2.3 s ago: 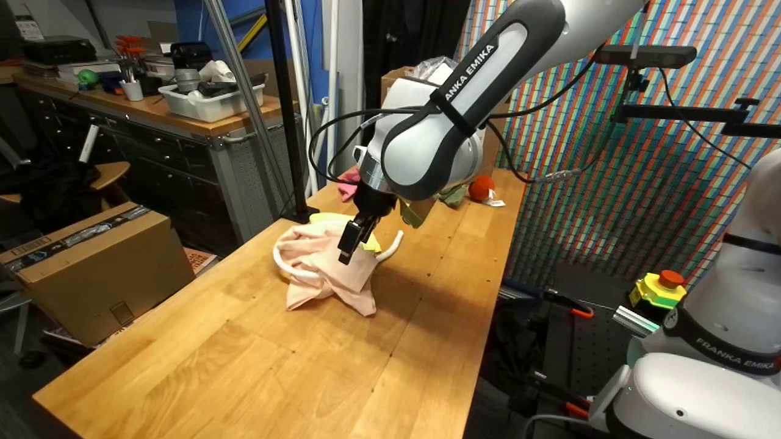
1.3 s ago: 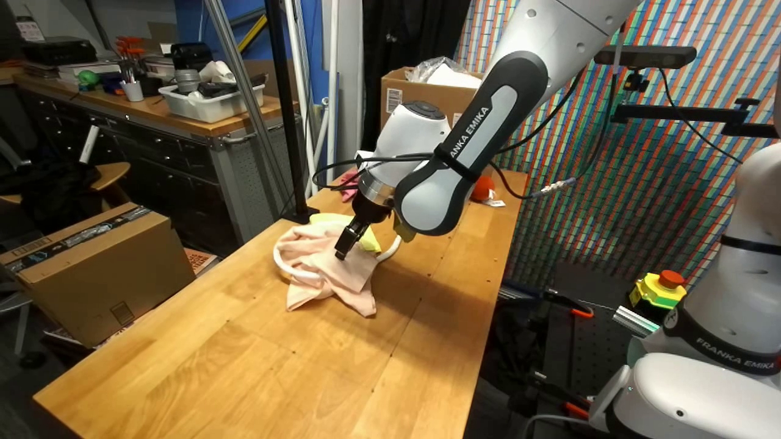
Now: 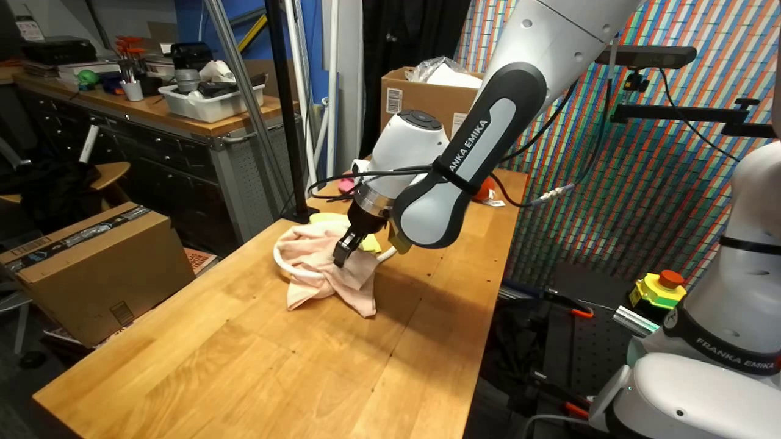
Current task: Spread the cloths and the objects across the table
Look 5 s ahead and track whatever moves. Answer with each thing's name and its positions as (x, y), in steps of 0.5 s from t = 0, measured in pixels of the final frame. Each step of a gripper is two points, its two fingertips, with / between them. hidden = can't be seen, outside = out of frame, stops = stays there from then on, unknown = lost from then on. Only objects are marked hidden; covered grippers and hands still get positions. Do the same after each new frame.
peach cloth: (327, 266) (327, 263) (323, 257) (324, 228) (330, 199) (333, 171) (331, 173) (329, 223) (356, 290) (381, 353) (383, 356)
white rope: (330, 254) (330, 251) (328, 245) (328, 229) (331, 250) stops
gripper: (349, 251)/(337, 264) (342, 252)/(340, 255) (337, 236)/(334, 238) (331, 197)/(328, 199) (336, 156)/(333, 157) (339, 119)/(336, 119) (338, 104)/(335, 104) (322, 185)/(319, 186) (367, 305)/(366, 307) (431, 362)/(433, 369) (437, 308)/(448, 325)

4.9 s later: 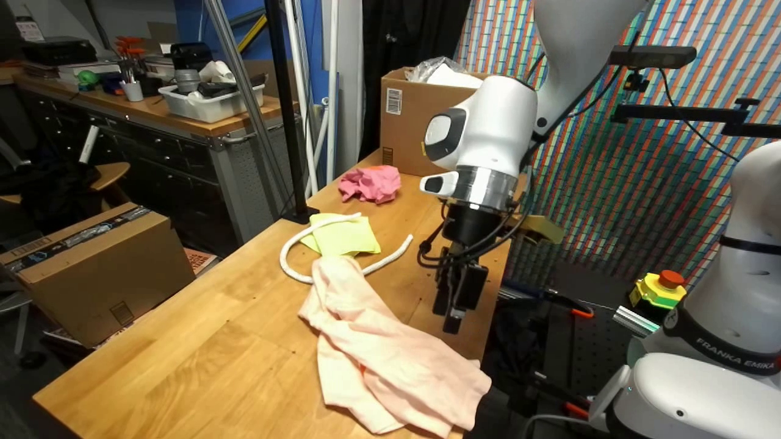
gripper: (441, 318)/(452, 335) (394, 259)/(395, 279) (368, 243)/(357, 268) (376, 252)/(362, 277) (353, 239)/(338, 265) (346, 246)/(331, 271) (352, 245)/(336, 270) (348, 253)/(333, 280) (347, 258)/(333, 286) stops

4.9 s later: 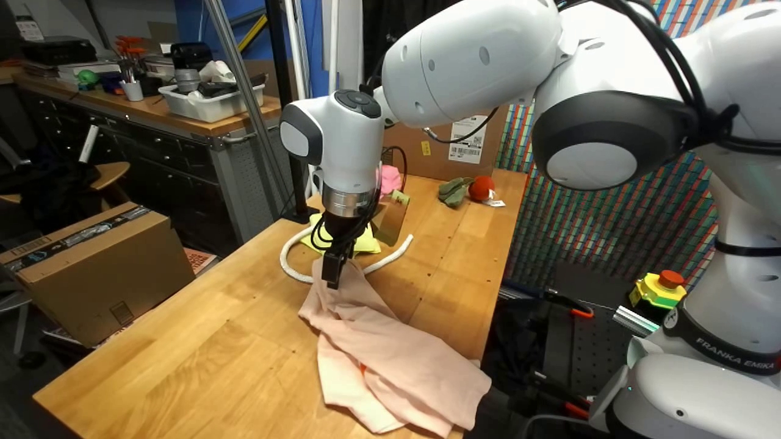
peach cloth: (383, 356) (383, 356) (383, 356) (383, 356) (383, 356) (383, 355) (382, 354) (385, 358) (392, 364) (411, 384) (406, 380)
gripper: (349, 258)/(336, 286) (349, 258)/(337, 286) (354, 260)/(342, 288) (350, 270)/(345, 283) (347, 275)/(346, 277) (343, 273)/(342, 275) (338, 271)/(338, 273) (339, 282)/(339, 284) (354, 301)/(354, 303) (397, 357)/(398, 359) (375, 343)/(378, 361)

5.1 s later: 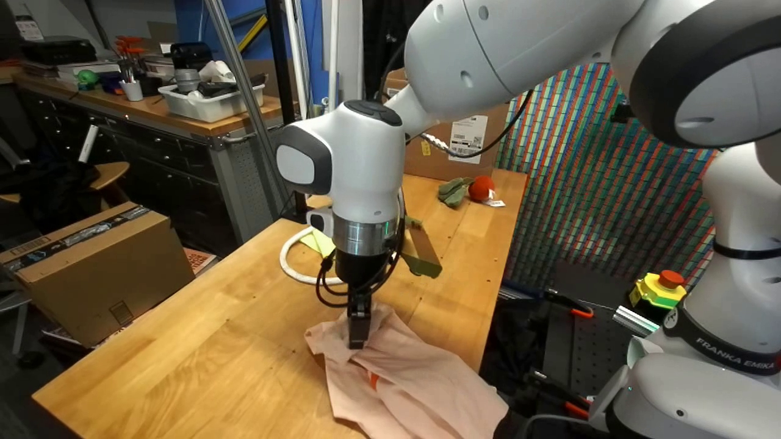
gripper: (359, 323)/(361, 347) (339, 264)/(333, 299) (327, 240)/(314, 273) (332, 221)/(315, 250) (342, 217)/(322, 244) (349, 216)/(328, 239) (352, 222)/(330, 243) (358, 226)/(337, 247) (361, 235)/(341, 257) stops

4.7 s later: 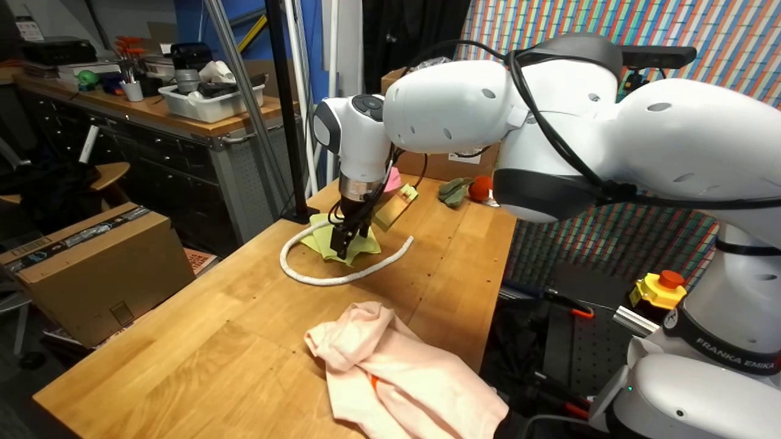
yellow cloth: (342, 238) (342, 238) (341, 238) (338, 233) (334, 226) (331, 208) (340, 186) (361, 177) (383, 167) (406, 166) (426, 173)
gripper: (364, 237)/(345, 257) (365, 238)/(346, 259) (366, 239)/(350, 258) (360, 239)/(355, 246) (356, 230)/(353, 233) (350, 207)/(347, 210) (361, 182)/(358, 185) (380, 167)/(377, 170) (401, 164)/(398, 167) (424, 169)/(421, 171) (445, 174)/(442, 176)

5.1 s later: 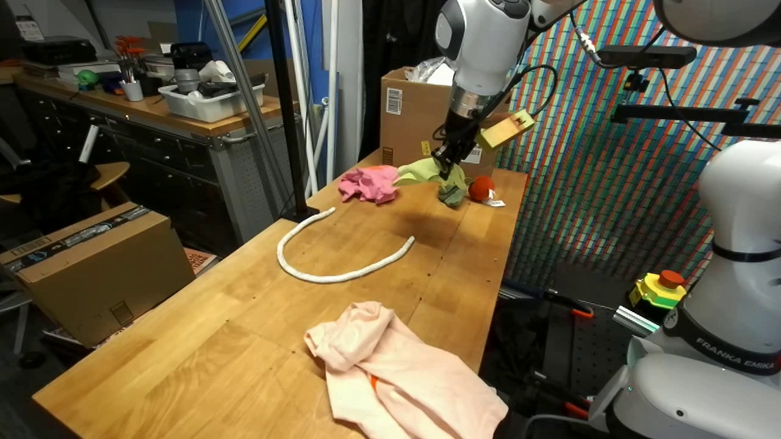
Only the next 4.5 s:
yellow cloth: (431, 174) (442, 189) (457, 199) (472, 208) (483, 215) (488, 222) (490, 239) (489, 263) (487, 276) (487, 276)
gripper: (449, 176)/(445, 178) (462, 189)/(459, 192) (480, 198)/(476, 200) (494, 207)/(491, 209) (503, 212)/(500, 215) (508, 219)/(506, 221) (507, 228)/(504, 231) (511, 223)/(500, 236) (514, 216)/(498, 234) (515, 201)/(497, 217)

